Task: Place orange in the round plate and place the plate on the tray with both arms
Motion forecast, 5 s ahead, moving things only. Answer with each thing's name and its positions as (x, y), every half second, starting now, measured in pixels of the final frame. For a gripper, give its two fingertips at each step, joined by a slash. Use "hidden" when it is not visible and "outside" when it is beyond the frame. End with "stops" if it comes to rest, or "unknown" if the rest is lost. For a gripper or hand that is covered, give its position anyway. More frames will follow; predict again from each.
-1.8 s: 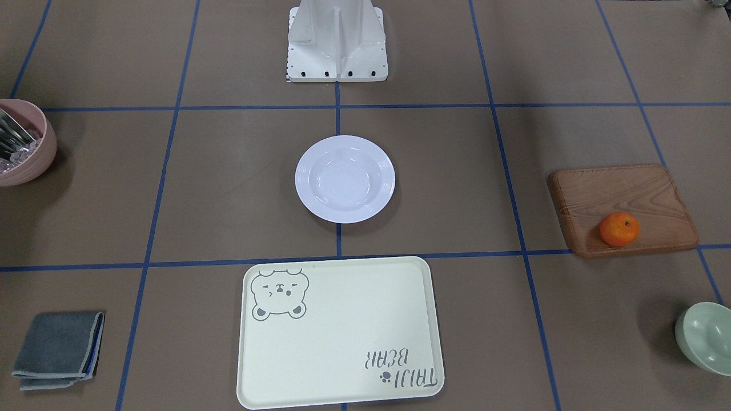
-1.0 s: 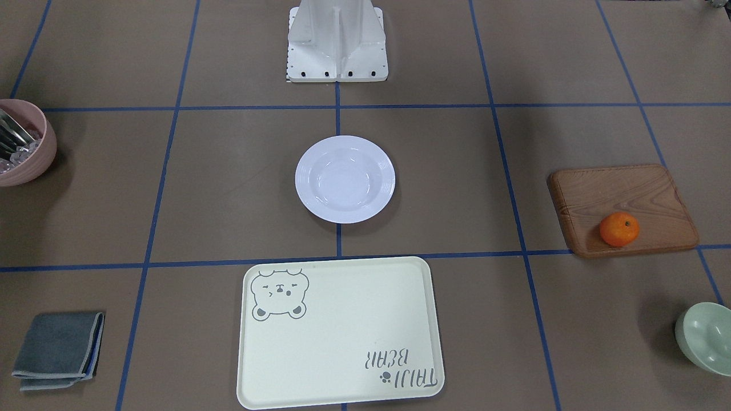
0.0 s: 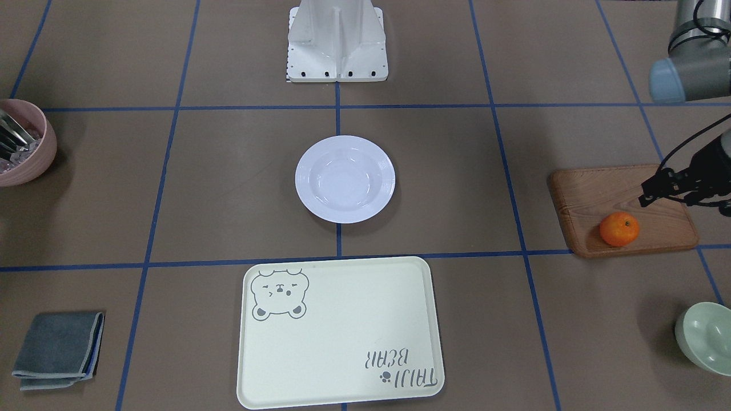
orange: (619, 229) (619, 229) (619, 229) (619, 229) (592, 226) (531, 217) (469, 208) (422, 198) (382, 187) (351, 178) (351, 178)
robot's left gripper: (687, 202)/(645, 202) (651, 222)/(611, 225) (649, 224)/(610, 228) (640, 224)/(602, 227) (633, 224)/(598, 226) (615, 230)/(585, 231) (513, 216)/(484, 221) (395, 171)/(365, 177) (367, 174)/(338, 181) stops

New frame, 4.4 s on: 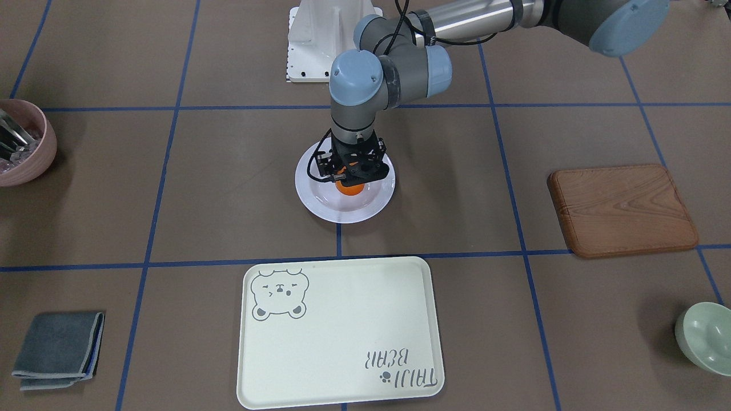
orange: (351, 178) (351, 178) (351, 177) (351, 177) (351, 177) (351, 177) (351, 177) (351, 177) (352, 177) (357, 178) (369, 181)
white round plate: (345, 178) (345, 178) (345, 178) (345, 178) (345, 178) (345, 178) (345, 178) (345, 178) (346, 178) (352, 179) (362, 181)
robot's left gripper: (364, 174)/(336, 181) (367, 173)/(338, 180) (385, 171)/(346, 178) (490, 199)/(447, 202) (592, 214)/(543, 216) (627, 218)/(576, 219) (633, 219)/(582, 220) stops
robot's right gripper: outside outside outside (112, 201)/(67, 208) (239, 204)/(210, 212) (299, 175)/(277, 185) (312, 169)/(290, 178) (314, 172)/(291, 180) (325, 171)/(302, 179) (331, 170)/(309, 178) (333, 173)/(323, 177)

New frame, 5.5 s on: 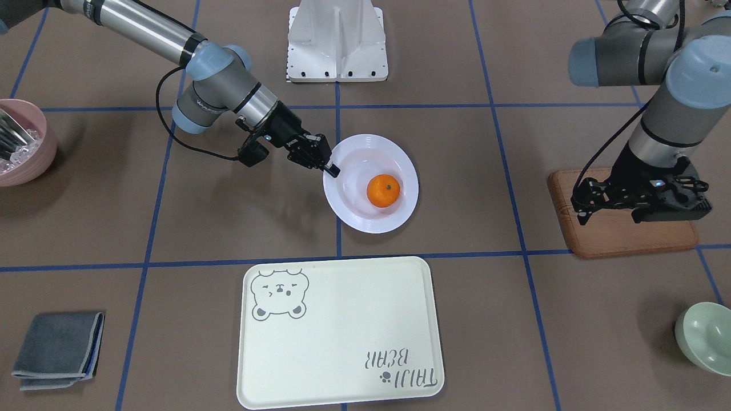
orange: (384, 191) (387, 222) (380, 286) (370, 327) (364, 332) stops
white round plate: (370, 184) (372, 213) (366, 273) (358, 313) (354, 319) stops
robot's left gripper: (634, 220)/(583, 222) (633, 220)/(583, 222) (632, 221)/(582, 223) (632, 221)/(582, 223) (632, 223)/(582, 225) (633, 224)/(583, 226) (681, 224)/(627, 224) outside outside outside outside
robot's right gripper: (337, 175)/(335, 175) (340, 191)/(339, 191) (329, 249)/(328, 249) (327, 300)/(326, 299) (321, 297)/(315, 295) (289, 264)/(258, 257) (162, 232)/(113, 225) outside outside outside outside

